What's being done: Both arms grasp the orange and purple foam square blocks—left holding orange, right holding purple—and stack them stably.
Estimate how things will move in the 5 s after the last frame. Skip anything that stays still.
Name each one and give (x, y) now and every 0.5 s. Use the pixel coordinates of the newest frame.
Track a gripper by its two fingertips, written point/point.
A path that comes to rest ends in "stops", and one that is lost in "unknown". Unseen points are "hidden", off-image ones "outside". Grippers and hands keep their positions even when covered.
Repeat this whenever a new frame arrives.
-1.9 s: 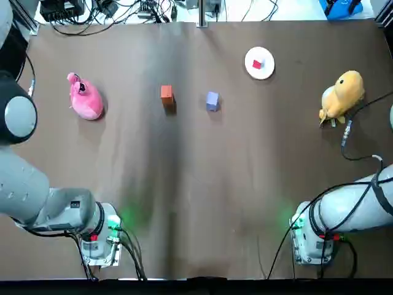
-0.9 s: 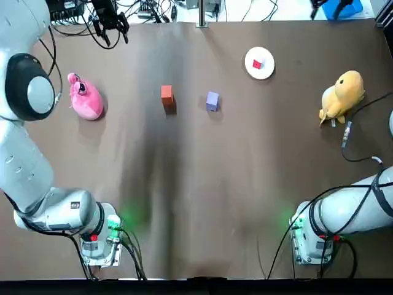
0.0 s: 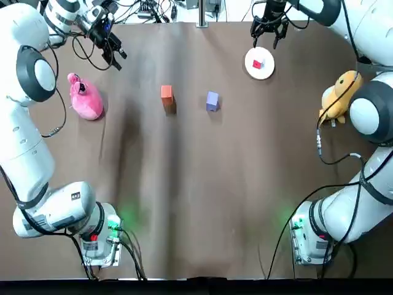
left gripper: (120, 69)/(125, 58) (125, 72)/(128, 62) (129, 73)/(135, 67) (134, 76)/(142, 72) (143, 84)/(149, 74) (151, 91)/(157, 76) (159, 94)/(162, 77) (162, 95)/(164, 77) (163, 98)/(165, 80) (163, 101)/(166, 83) (166, 101)/(168, 86)
right gripper: (254, 47)/(274, 49) (232, 62)/(250, 65) (220, 72)/(237, 79) (213, 78)/(227, 89) (213, 79)/(221, 91) (213, 80)/(216, 94) (215, 83)/(215, 97) (213, 86)/(213, 100) (213, 90)/(212, 106) (213, 95)/(212, 110) (213, 94)/(212, 107)

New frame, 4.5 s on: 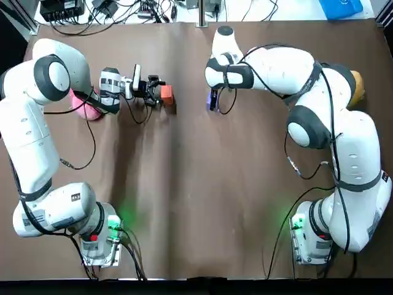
orange foam block: (167, 95) (168, 95) (170, 95) (177, 96) (188, 98) (198, 100) (203, 101) stops
purple foam block: (212, 101) (212, 100) (212, 98) (213, 94) (213, 88) (214, 83) (211, 84) (208, 86) (206, 88) (206, 91) (205, 93)
left gripper: (163, 101)/(166, 84) (167, 101)/(168, 86) (170, 101)/(171, 89) (178, 103)/(179, 91) (189, 105)/(190, 92) (200, 107)/(201, 94) (204, 109)/(205, 96) stops
right gripper: (213, 95)/(212, 110) (213, 94)/(212, 107) (213, 93)/(212, 104) (213, 90)/(213, 100) (214, 84)/(213, 95) (214, 79)/(214, 89) (212, 80)/(212, 90) (210, 82)/(209, 93) (208, 84)/(207, 95) (207, 86)/(207, 97) (207, 89)/(206, 99)

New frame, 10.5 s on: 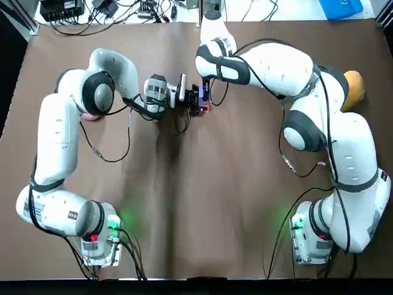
left gripper: (204, 109)/(206, 96) (204, 109)/(206, 96) (205, 110)/(206, 96) (205, 111)/(206, 95) (205, 111)/(205, 93) (204, 112)/(205, 92) (203, 112)/(205, 91) (202, 111)/(204, 91) (201, 110)/(203, 90) (198, 109)/(200, 89) (195, 107)/(198, 88)
right gripper: (206, 91)/(205, 101) (206, 91)/(205, 102) (208, 87)/(207, 104) (208, 87)/(207, 104) (208, 87)/(207, 104) (208, 87)/(207, 105) (208, 87)/(208, 105) (209, 85)/(208, 103) (210, 80)/(210, 97) (214, 71)/(214, 87) (218, 63)/(218, 78)

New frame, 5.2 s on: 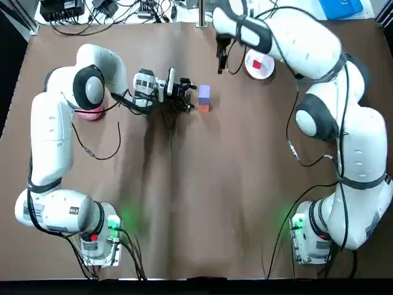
left gripper: (194, 107)/(197, 88) (186, 96)/(189, 78) (179, 84)/(181, 67) (173, 74)/(175, 60) (170, 67)/(171, 59) (163, 60)/(166, 55) (146, 57)/(154, 49) (128, 54)/(140, 50) (109, 41)/(124, 36) (89, 27)/(108, 21) (70, 20)/(92, 16)
right gripper: (219, 59)/(220, 74) (243, 43)/(251, 55) (266, 27)/(282, 35) (290, 15)/(312, 20) (314, 11)/(338, 13) (332, 11)/(358, 11) (339, 10)/(364, 10) (343, 7)/(368, 9) stops

